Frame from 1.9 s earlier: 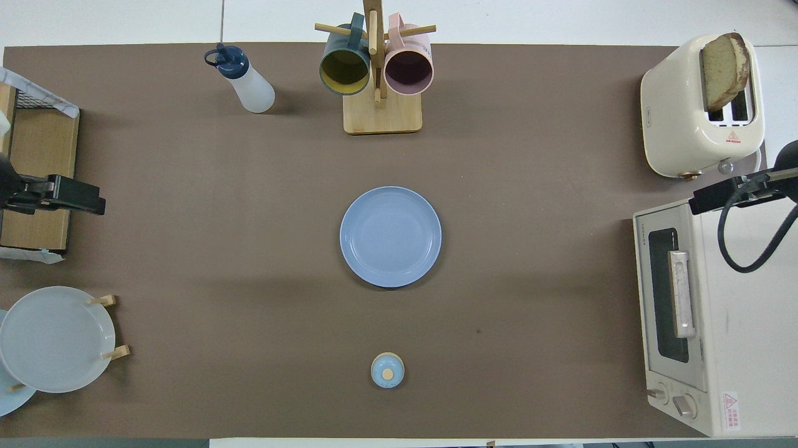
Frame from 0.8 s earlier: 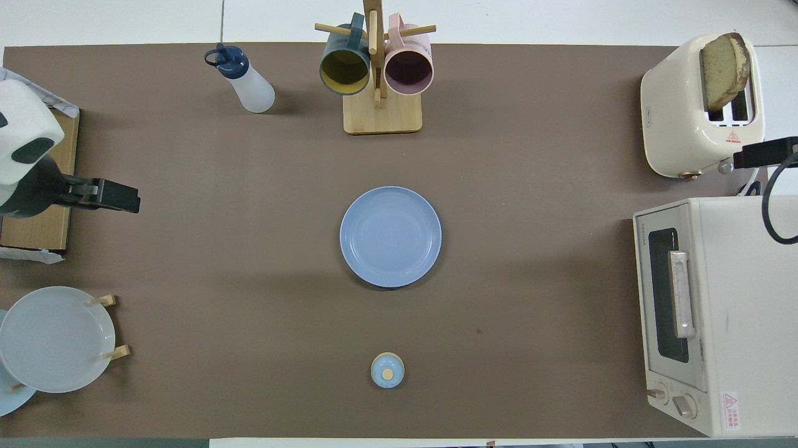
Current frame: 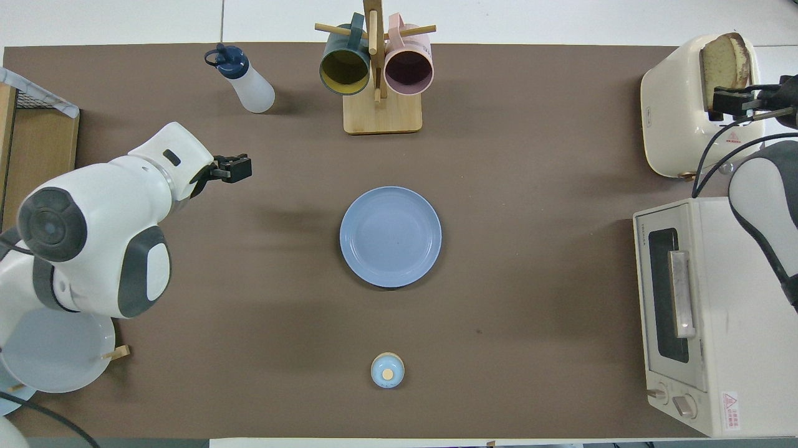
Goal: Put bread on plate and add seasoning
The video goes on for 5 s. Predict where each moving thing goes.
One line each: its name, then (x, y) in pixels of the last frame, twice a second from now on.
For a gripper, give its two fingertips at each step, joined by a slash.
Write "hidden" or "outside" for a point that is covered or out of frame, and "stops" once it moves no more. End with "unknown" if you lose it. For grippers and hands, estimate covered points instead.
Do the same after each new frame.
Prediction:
slice of bread: (723, 72) (723, 72) (723, 72) (746, 83) (737, 99) (639, 112) (490, 189) (402, 225) (378, 228) (381, 236) (398, 239)
seasoning bottle with blue cap: (244, 81) (244, 81) (244, 81) (244, 81) (244, 81) (244, 81) (244, 81) (244, 81) (242, 77) (229, 64) (214, 101)
robot's left gripper: (241, 156)/(192, 153) (262, 129)/(216, 128) (266, 102)/(221, 105) (270, 90)/(226, 95) (269, 78)/(224, 83) (269, 77)/(225, 82) (266, 74)/(222, 79) (267, 75)/(223, 80) (247, 63)/(223, 65) (238, 60)/(218, 61) (225, 107)/(203, 97)
robot's right gripper: (781, 80)/(719, 91) (762, 61)/(719, 66) (740, 63)/(723, 64) (758, 63)/(752, 64) (764, 78)/(759, 80) (624, 106)/(620, 109) (469, 176)/(465, 178) (396, 209)/(392, 210) (382, 218)/(378, 219) (383, 228)/(380, 229) (415, 232)/(411, 232)

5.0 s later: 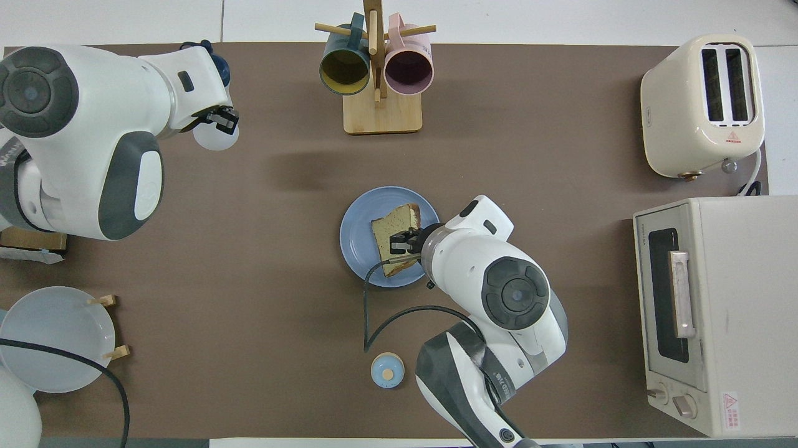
seasoning bottle with blue cap: (213, 102) (222, 182) (237, 234) (245, 263) (250, 267) (254, 269) stops
robot's left gripper: (226, 109)/(203, 99) (224, 198)/(210, 178) (235, 268)/(228, 245) (239, 286)/(232, 262) (245, 289)/(240, 266) (250, 291)/(244, 268) stops
robot's right gripper: (415, 232)/(411, 232) (435, 232)/(396, 235) (443, 228)/(391, 231) (406, 262)/(348, 255) (355, 268)/(312, 261) (310, 262)/(266, 258) (295, 263)/(265, 260) (283, 271)/(259, 270) (280, 268)/(267, 268) (279, 265)/(271, 264) (280, 257)/(277, 257)

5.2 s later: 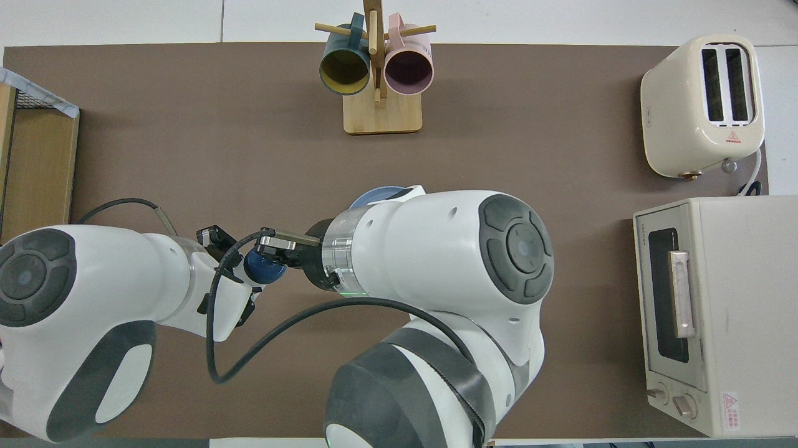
seasoning bottle with blue cap: (257, 266) (263, 270) (262, 269) (260, 256) (268, 239) hidden (303, 224) (309, 207) (324, 208) (330, 205) (326, 200)
robot's left gripper: (254, 287)/(247, 264) (257, 292)/(251, 268) (256, 291)/(250, 268) (244, 277)/(237, 253) (262, 254)/(255, 230) (304, 244)/(300, 222) (299, 229)/(297, 207) (301, 213)/(304, 191) (330, 217)/(337, 197) (318, 205)/(325, 185) (329, 211)/(336, 191)
robot's right gripper: (282, 254)/(280, 253) (299, 242)/(288, 238) (391, 233)/(338, 217) (607, 216)/(542, 203) (704, 209)/(636, 205) (730, 203)/(663, 205) (749, 204)/(682, 203) (767, 194)/(699, 194) stops

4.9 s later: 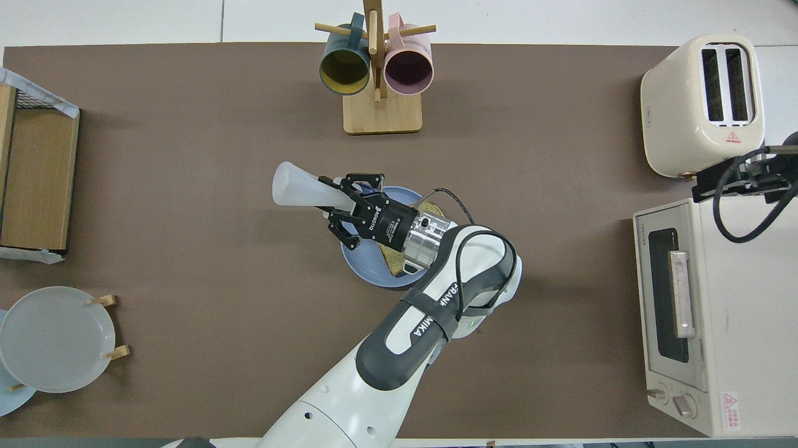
seasoning bottle with blue cap: (319, 194) (346, 216) (339, 212) (348, 224) hidden (205, 102) (217, 82) (233, 88) (242, 97) stops
robot's left gripper: (313, 200)/(320, 180) (340, 221)/(349, 201) (314, 202)/(320, 182) (328, 223)/(331, 202) (241, 175)/(222, 154) (212, 104)/(188, 95) (229, 82)/(207, 79) (246, 88)/(226, 85) (251, 93)/(234, 90) (257, 97)/(231, 93) (261, 101)/(227, 96)

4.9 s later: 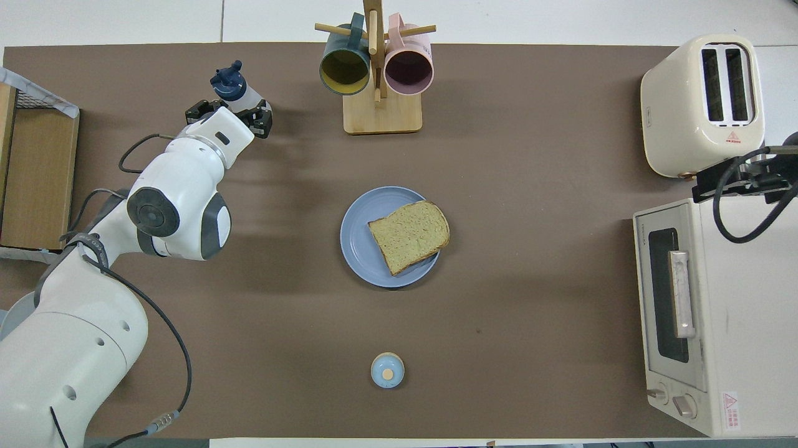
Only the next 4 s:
robot's left gripper: (261, 100)/(227, 95) (260, 101)/(220, 95) (266, 145)/(218, 136) (280, 177)/(221, 170) (130, 190)/(58, 180) (48, 230)/outside (46, 224)/outside (68, 217)/outside (80, 221)/(12, 215)

